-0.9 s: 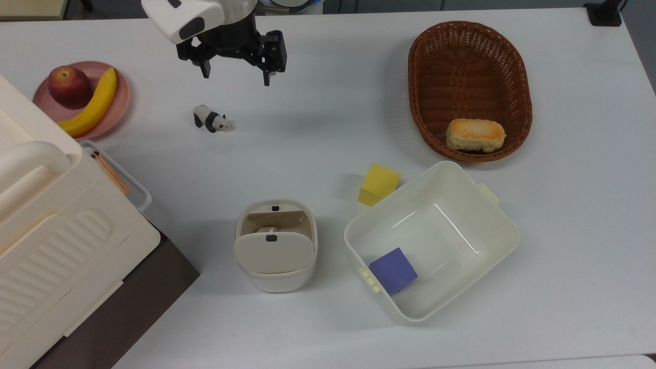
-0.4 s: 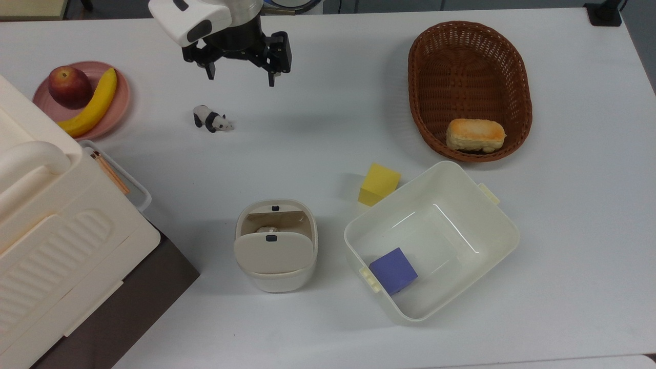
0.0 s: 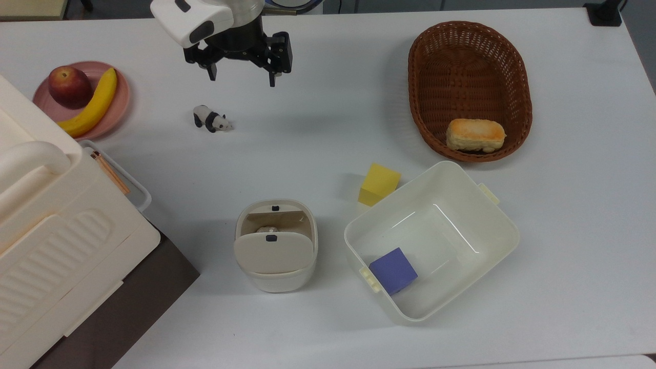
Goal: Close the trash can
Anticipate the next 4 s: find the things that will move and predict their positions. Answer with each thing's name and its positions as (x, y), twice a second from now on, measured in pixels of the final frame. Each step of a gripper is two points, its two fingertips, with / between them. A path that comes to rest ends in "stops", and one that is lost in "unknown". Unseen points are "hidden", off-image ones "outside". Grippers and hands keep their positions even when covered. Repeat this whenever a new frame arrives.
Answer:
gripper: (218, 78)/(271, 83) (249, 101)/(259, 101) (254, 167)/(254, 167) (261, 230)/(262, 230) (271, 250)/(271, 250) (271, 232)/(271, 232) (275, 225)/(276, 225) (279, 226)/(280, 226) (279, 160)/(282, 160)

